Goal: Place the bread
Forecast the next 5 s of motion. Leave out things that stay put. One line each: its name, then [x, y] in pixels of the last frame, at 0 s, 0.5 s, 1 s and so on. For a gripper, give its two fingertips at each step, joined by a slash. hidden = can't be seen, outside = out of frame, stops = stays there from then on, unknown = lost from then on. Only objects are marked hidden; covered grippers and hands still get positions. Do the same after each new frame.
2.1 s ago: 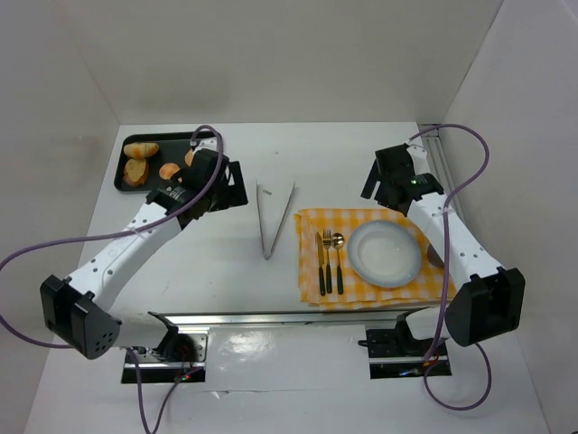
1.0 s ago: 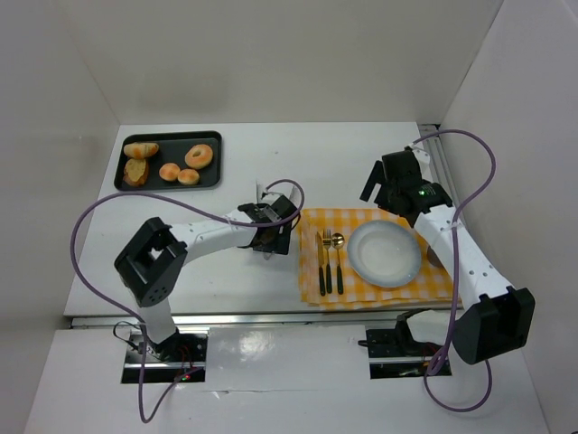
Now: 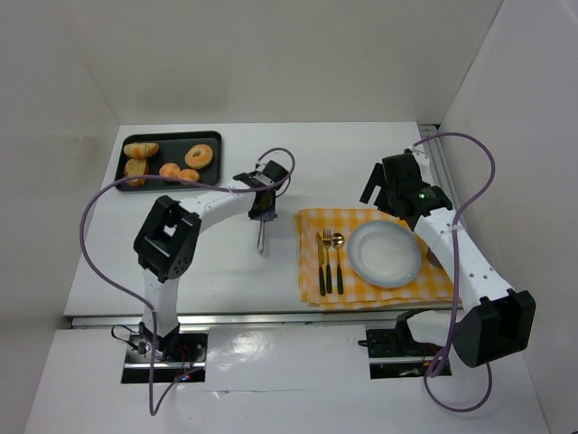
metal tongs: [263, 214] [189, 165] [149, 156] [148, 160] [156, 168] [154, 166] [149, 158] [154, 160] [161, 166] [167, 159] [169, 156]
small round bun: [169, 171] [169, 171] [169, 171] [169, 171] [170, 171] [172, 168] [172, 161] [169, 155] [168, 150] hidden hidden
robot's left gripper: [261, 218]/[265, 218] [190, 163]/[196, 162] [143, 167]/[159, 160] [151, 171]/[165, 163] [152, 184]/[167, 176] [158, 181]/[166, 177] [145, 159]/[152, 156] [151, 175]/[167, 166] [160, 179]/[174, 171] [167, 169]/[182, 161] [170, 165]/[179, 160]

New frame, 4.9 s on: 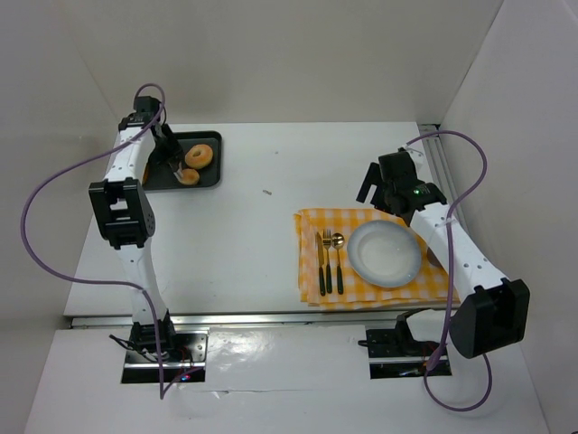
metal tongs: [170, 156] [168, 155] [201, 169] [289, 224] [356, 247] [362, 253] [310, 219] [239, 186] [183, 163] [185, 157] [185, 159]
small round bun: hidden [172, 152] [210, 155] [319, 212] [387, 242] [394, 257] stops
robot's left gripper: [169, 166]/[180, 159] [168, 164]/[176, 160] [196, 173]/[206, 170] [285, 230]/[293, 232] [347, 248]/[355, 253] [353, 253]/[367, 261] [311, 226]/[326, 233] [197, 181]/[212, 176] [178, 173]/[192, 166] [179, 167]/[193, 159] [184, 167]/[191, 163]
robot's right gripper: [364, 197]/[394, 208] [364, 197]/[394, 208] [365, 191]/[395, 203] [388, 165]/[420, 181] [404, 161]/[438, 180] [409, 163]/[444, 182] [408, 163]/[443, 182] [402, 167]/[436, 184] [397, 170]/[431, 186] [393, 171]/[426, 187] [390, 171]/[423, 187]

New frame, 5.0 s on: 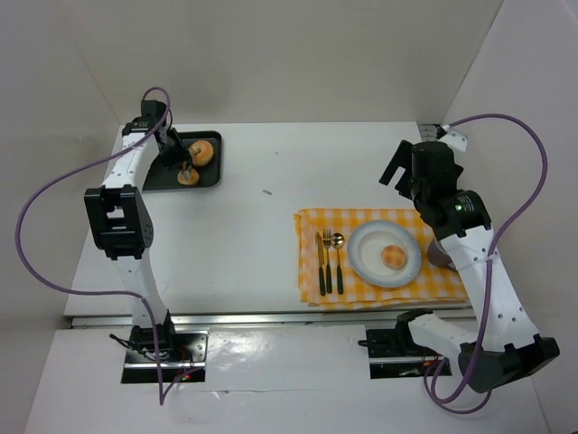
metal tongs: [185, 159] [183, 152] [209, 169] [295, 215] [344, 233] [347, 230] [281, 195] [223, 193] [249, 206] [253, 210] [253, 210]
bagel: [200, 153] [198, 143] [232, 158] [325, 211] [377, 235] stops
robot's left gripper: [184, 168]/[191, 163] [171, 153]/[177, 148] [198, 171]/[205, 169] [294, 229]/[302, 230] [335, 237]/[347, 240] [333, 231]/[350, 235] [278, 198]/[293, 199] [210, 198]/[224, 195] [237, 200]/[258, 200] [236, 184]/[263, 185] [215, 201]/[243, 202]
robot's right gripper: [390, 171]/[423, 187] [391, 171]/[424, 186] [391, 170]/[424, 186] [399, 167]/[432, 185] [407, 166]/[442, 185] [409, 166]/[443, 185] [408, 166]/[442, 185] [398, 171]/[432, 188] [396, 173]/[429, 190] [387, 176]/[420, 191] [373, 196]/[405, 207]

